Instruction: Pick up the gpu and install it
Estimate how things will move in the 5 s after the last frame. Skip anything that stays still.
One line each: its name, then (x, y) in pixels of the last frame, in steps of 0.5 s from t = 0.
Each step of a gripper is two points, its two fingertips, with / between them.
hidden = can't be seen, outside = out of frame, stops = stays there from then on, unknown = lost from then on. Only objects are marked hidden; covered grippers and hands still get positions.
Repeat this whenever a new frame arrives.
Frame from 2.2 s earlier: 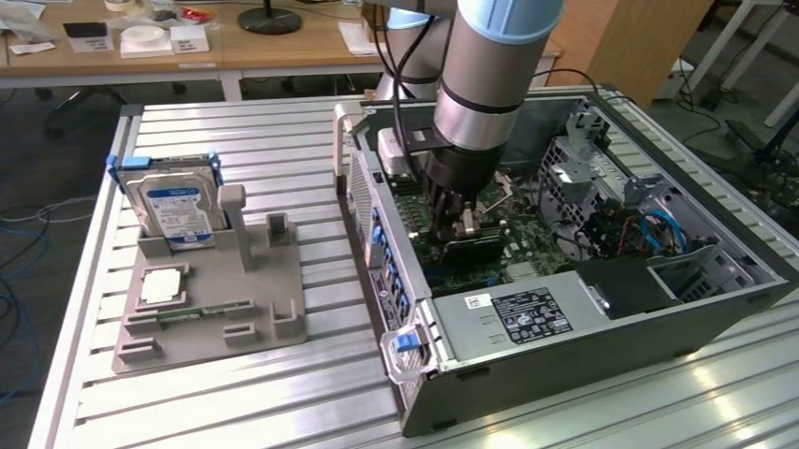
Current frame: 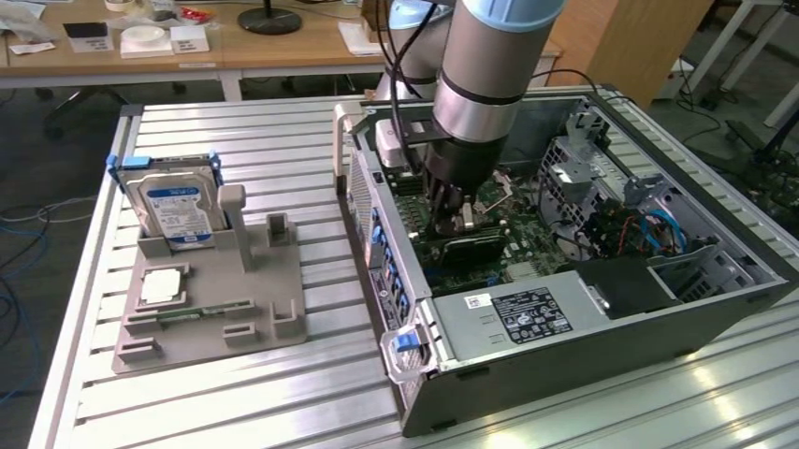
small dark graphics card: (444, 226) (440, 231) (436, 235) (432, 239) (429, 243) (428, 245) (428, 246) (427, 247) (427, 247) (433, 246) (439, 245)
gripper: (435, 236)/(435, 237) (427, 237)/(427, 238) (422, 241)/(422, 241) (420, 248)/(420, 248) (417, 252)/(417, 252) (415, 254)/(415, 255) (413, 255)/(413, 255) (411, 255)/(411, 255) (409, 255)/(410, 255) (415, 255)/(415, 255) (427, 253)/(427, 254)

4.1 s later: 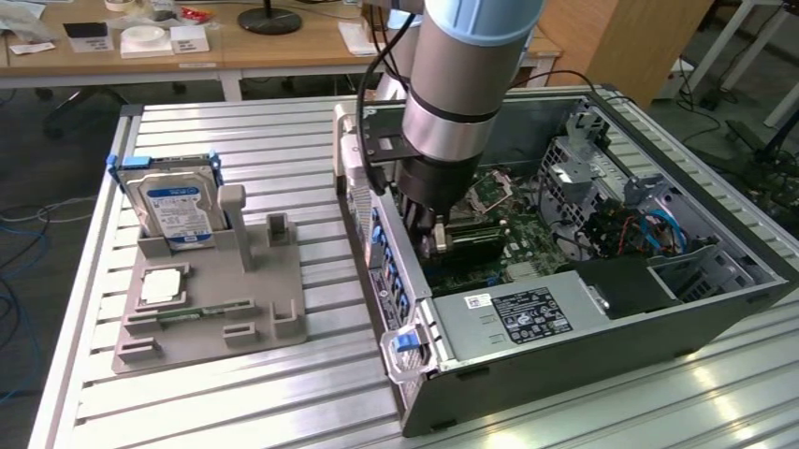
small dark graphics card: (427, 247) (434, 246) (441, 245) (443, 244) (444, 242) (445, 240) (446, 237) (447, 234) (449, 232) stops
gripper: (409, 255)/(410, 256) (418, 255)/(418, 255) (428, 253)/(428, 253) (431, 251)/(431, 251) (430, 249)/(430, 249) (434, 247)/(434, 248) (433, 244)/(433, 245) (434, 242)/(434, 242) (439, 240)/(439, 240) stops

